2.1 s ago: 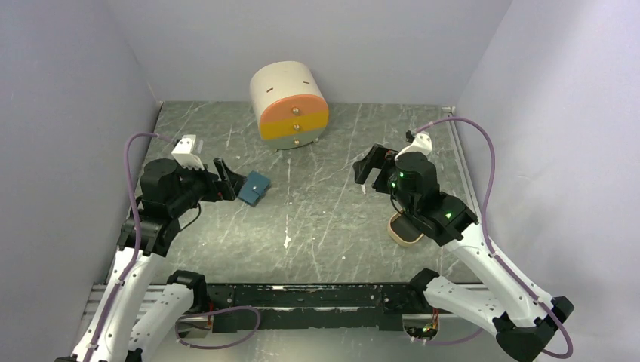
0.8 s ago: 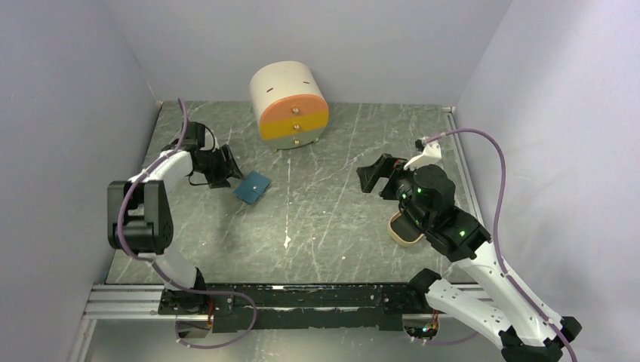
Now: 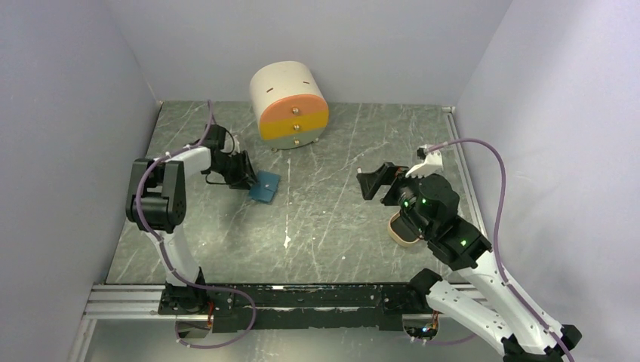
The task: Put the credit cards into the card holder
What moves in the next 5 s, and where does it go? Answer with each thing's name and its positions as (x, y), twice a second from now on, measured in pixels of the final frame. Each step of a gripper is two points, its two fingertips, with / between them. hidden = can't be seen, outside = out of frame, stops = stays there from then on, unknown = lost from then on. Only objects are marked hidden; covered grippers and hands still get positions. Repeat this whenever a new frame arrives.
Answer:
blue card holder: (264, 187) (284, 197) (297, 211) (310, 225) (318, 232) (318, 235) stops
robot's left gripper: (253, 188)/(260, 185) (275, 200)/(276, 200) (291, 225)/(291, 225) (301, 235)/(301, 235) (306, 237)/(306, 237) stops
robot's right gripper: (360, 174)/(387, 176) (356, 183)/(382, 185) (344, 201)/(356, 202) (320, 221)/(325, 222) (313, 228)/(318, 228) (318, 231)/(324, 230) (317, 233)/(323, 232) (321, 231)/(321, 231) (325, 225)/(325, 225) (314, 231)/(323, 229) (316, 237)/(322, 236)

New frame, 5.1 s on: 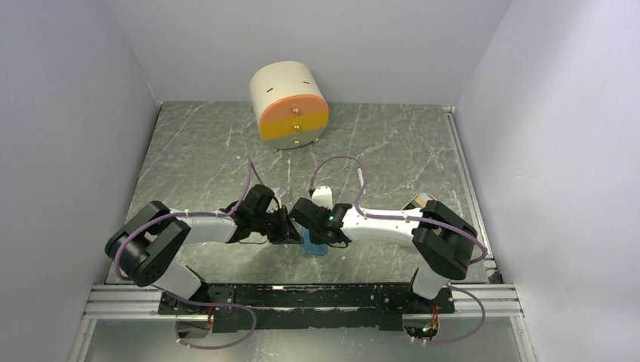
blue card holder: (314, 238) (312, 237) (309, 236) (305, 238) (301, 240) (307, 238) (307, 234) stops
robot's left gripper: (303, 241)/(303, 241) (303, 240)/(303, 240) (295, 240)/(301, 238) (283, 230)/(295, 225) (284, 239)/(295, 234) (289, 239)/(300, 235) (298, 236)/(299, 236) (292, 230)/(293, 230) (291, 235)/(294, 234) stops
robot's right gripper: (318, 236)/(321, 236) (326, 232)/(326, 232) (316, 221)/(316, 221) (312, 221)/(312, 221) (334, 225)/(334, 225) (342, 231)/(342, 231) (340, 234)/(345, 234) (313, 221)/(319, 222) (309, 240)/(311, 240) stops

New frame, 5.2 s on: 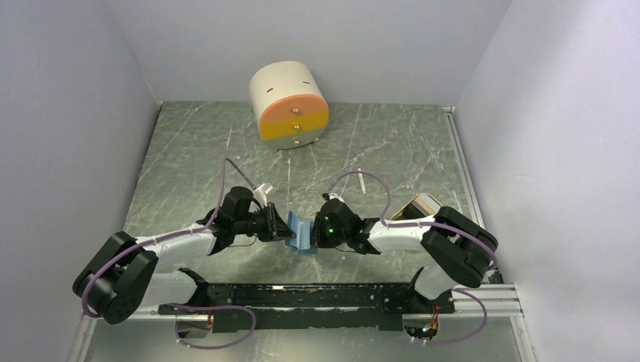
robot's left gripper: (295, 236)/(296, 235) (292, 237)/(292, 236) (291, 237)/(291, 237) (290, 238)/(291, 237) (284, 235)/(291, 230) (286, 232)/(291, 229) (286, 230)/(286, 230) (284, 229)/(284, 229) (287, 233)/(288, 233) stops
robot's right gripper: (306, 242)/(308, 242) (311, 241)/(315, 241) (303, 226)/(308, 226) (303, 236)/(306, 236) (303, 240)/(306, 240) (299, 241)/(302, 241) (302, 241)/(307, 241) (336, 204)/(349, 205) (382, 190)/(399, 186) (391, 202)/(409, 191) (399, 209)/(420, 191)

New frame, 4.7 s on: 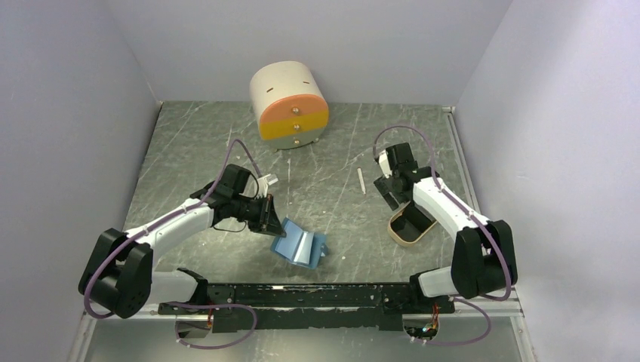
robot's right gripper: (397, 203)/(418, 189) (404, 212)/(425, 194) (409, 217)/(430, 198) (415, 215)/(432, 200) (418, 209)/(432, 197) (422, 206)/(429, 200) (420, 204)/(425, 200) (414, 205)/(421, 200) (411, 217)/(429, 200) (419, 210)/(432, 199) (424, 207)/(432, 201)

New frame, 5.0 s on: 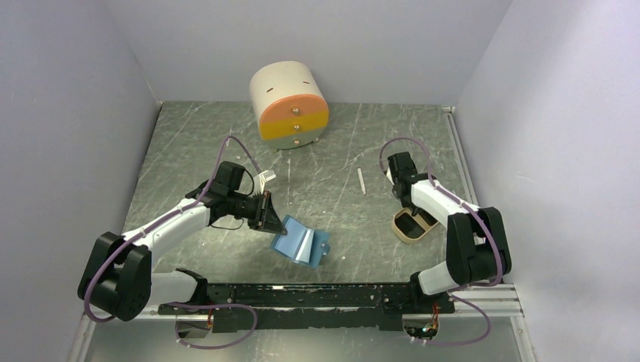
blue card holder: (300, 243) (300, 243) (301, 239) (302, 233) (308, 232) (311, 238) (308, 239) stops
black credit card: hidden hidden hidden hidden (334, 197) (304, 230) (312, 239) stops
robot's right gripper: (425, 207)/(432, 201) (427, 203)/(430, 200) (413, 204)/(413, 204) (396, 173)/(396, 173) (330, 190)/(330, 190) (303, 220)/(303, 220) (318, 236)/(318, 236) (322, 233)/(322, 233) (319, 230)/(319, 230) (317, 235)/(317, 235) (313, 237)/(313, 237)

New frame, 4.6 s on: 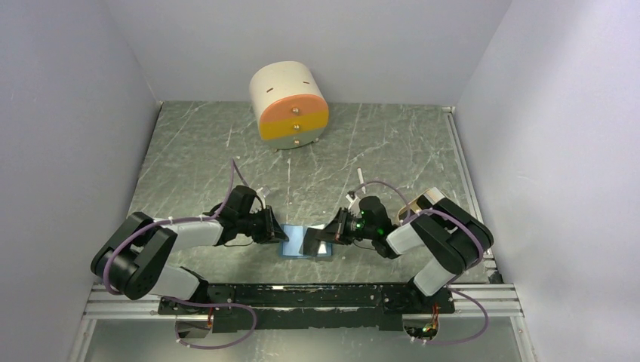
robot's right gripper: (316, 236)/(316, 236) (311, 236)/(312, 237) (309, 236)/(309, 236) (308, 237)/(311, 238) (313, 231)/(320, 234) (308, 237)/(315, 239) (305, 239)/(311, 242) stops

